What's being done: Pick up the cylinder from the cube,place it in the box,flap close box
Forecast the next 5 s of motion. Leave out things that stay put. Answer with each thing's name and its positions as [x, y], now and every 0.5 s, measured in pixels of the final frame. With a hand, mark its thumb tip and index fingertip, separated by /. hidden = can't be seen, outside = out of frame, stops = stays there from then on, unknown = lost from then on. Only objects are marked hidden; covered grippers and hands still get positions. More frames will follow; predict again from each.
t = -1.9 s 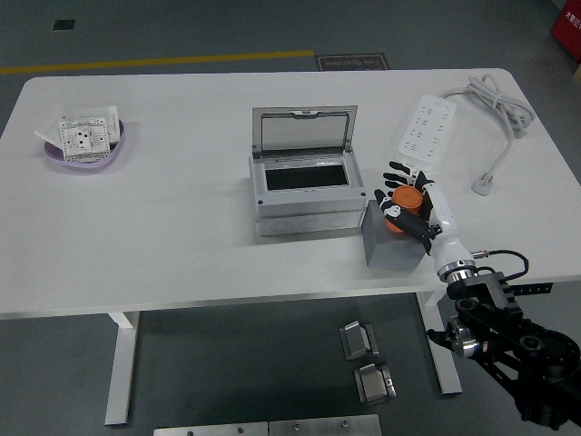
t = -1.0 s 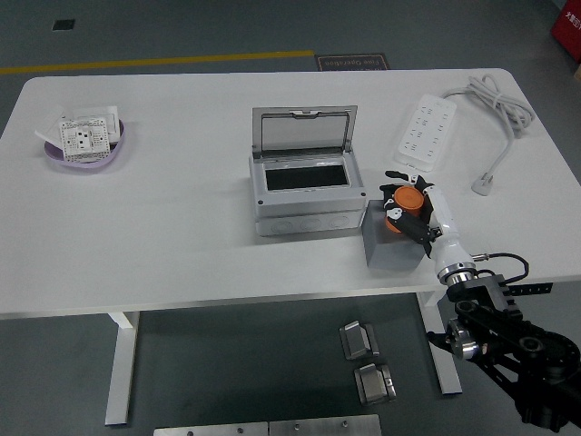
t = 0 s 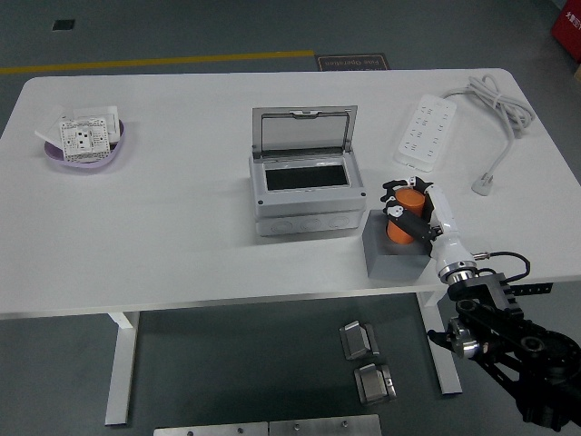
orange cylinder: [406, 216] [406, 214] [405, 210] [402, 204] [400, 192] [413, 171] [392, 165] [361, 158] [332, 156] [308, 159] [300, 153]
black and white robot hand: [386, 203]/[383, 186] [386, 201]/[383, 183] [385, 196]/[381, 179] [381, 191]/[376, 173] [377, 179]/[371, 162] [387, 160]/[383, 142] [365, 161]/[361, 144] [334, 162]/[329, 147] [305, 164]/[297, 151] [281, 172]/[272, 159] [273, 167]/[264, 156]

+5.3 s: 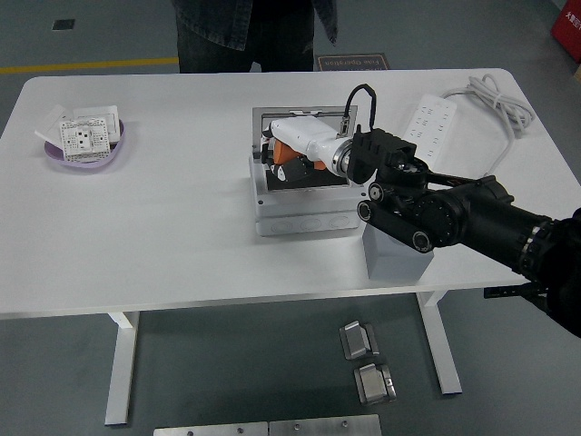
orange cylinder: [300, 153] [303, 158] [307, 165] [305, 179] stops
transparent hinged box lid: [303, 131] [303, 131] [303, 131] [303, 131] [303, 131] [303, 131] [303, 131] [304, 134] [306, 147] [310, 164] [311, 170]
black and white robot hand: [272, 167]/[263, 157] [273, 169]/[261, 156] [275, 172]/[258, 150] [279, 186]/[260, 140] [283, 175]/[268, 126] [292, 121]/[281, 65] [311, 118]/[314, 71] [298, 144]/[296, 94] [293, 166]/[286, 116] [295, 191]/[286, 140] [324, 183]/[321, 128]
human hand: outside outside outside outside outside [300, 96]/[293, 108] [306, 118]/[309, 142] stops

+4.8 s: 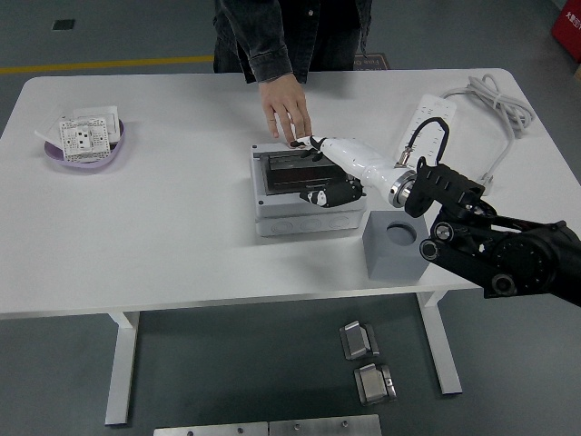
black and white robot hand: [300, 194]/[290, 144] [360, 167]/[368, 106] [475, 113]/[501, 66] [564, 109]/[561, 72] [579, 109]/[571, 74] [579, 107]/[572, 71] [579, 103]/[576, 67] [579, 100]/[578, 64] [579, 98]/[573, 62] [577, 107]/[562, 73] [577, 110]/[562, 76]
human hand: [305, 118]/[310, 141] [306, 118]/[310, 142] [312, 117]/[309, 143] [330, 64]/[317, 75] [459, 42]/[445, 48] [536, 32]/[522, 38] outside [463, 57]/[467, 68] [129, 47]/[119, 49] outside outside

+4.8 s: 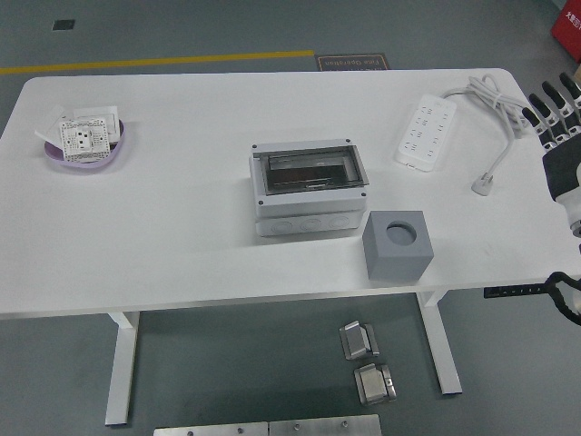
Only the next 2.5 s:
black and white robot hand: [577, 109]/[562, 74] [576, 111]/[561, 77] [577, 111]/[562, 77] [577, 97]/[559, 77] [577, 85]/[557, 76] [577, 83]/[557, 74]

